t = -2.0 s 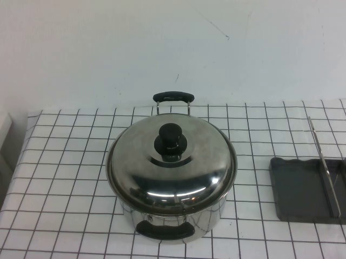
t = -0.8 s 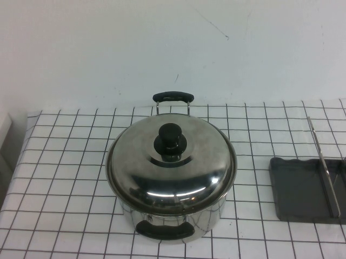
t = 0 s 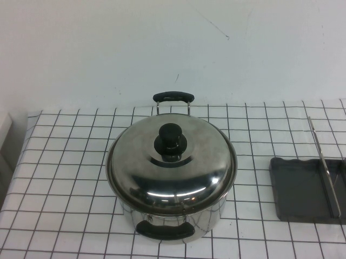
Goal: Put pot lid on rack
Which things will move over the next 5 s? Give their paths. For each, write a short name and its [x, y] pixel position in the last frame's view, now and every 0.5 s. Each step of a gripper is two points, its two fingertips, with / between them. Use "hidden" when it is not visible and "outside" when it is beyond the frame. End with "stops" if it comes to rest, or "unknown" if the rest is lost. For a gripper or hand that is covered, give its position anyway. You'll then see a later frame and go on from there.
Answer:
steel pot lid with black knob: [171, 162] [171, 162] [171, 162] [171, 162] [171, 162] [171, 162] [171, 162] [171, 162] [171, 162] [181, 141] [206, 118]
robot's left gripper: outside outside outside outside outside [40, 156]/[40, 156] [131, 109]/[150, 122] [165, 110]/[203, 127] [164, 121]/[194, 130] [187, 97]/[204, 105] [192, 56]/[210, 59]

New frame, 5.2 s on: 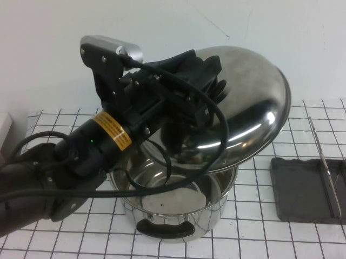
steel pot lid with black knob: [216, 109] [229, 116] [242, 123] [234, 103] [230, 96] [243, 94] [258, 92] [287, 69] [333, 97] [333, 117] [328, 128]
robot's left gripper: [201, 55]/[218, 58] [228, 81]/[243, 88] [230, 73]/[245, 79] [205, 52]/[217, 49] [198, 48]/[208, 42] [209, 55]/[220, 51] [215, 80]/[231, 76] [172, 73]/[187, 69] [127, 98]/[127, 98] [137, 137]/[138, 137] [138, 140]/[138, 140]
robot's right gripper: outside outside outside outside [265, 57]/[273, 64] [240, 47]/[245, 57] [232, 61]/[233, 62] [258, 43]/[259, 44] [300, 77]/[302, 76] [290, 93]/[292, 93] [288, 95]/[290, 95]

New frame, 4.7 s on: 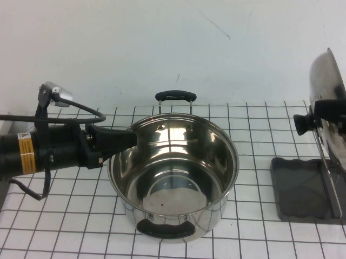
steel pot lid with black knob: [331, 114] [329, 134] [337, 142] [339, 145] stops
robot's left gripper: [138, 138]/[138, 138] [138, 144]/[138, 144] [138, 148]/[138, 148] [126, 146]/[126, 146] [17, 146]/[17, 146] outside [17, 230]/[17, 230] [44, 243]/[44, 243] [58, 254]/[58, 254] stops
robot's right gripper: [290, 94]/[292, 93] [285, 96]/[294, 94] [305, 86]/[317, 83] outside outside outside outside outside outside outside outside

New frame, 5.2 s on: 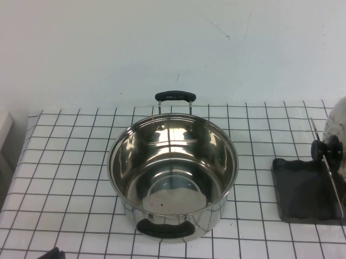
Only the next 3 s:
robot's left gripper: [59, 254]/[59, 255] [59, 254]/[59, 255] [59, 254]/[59, 255] outside outside outside outside

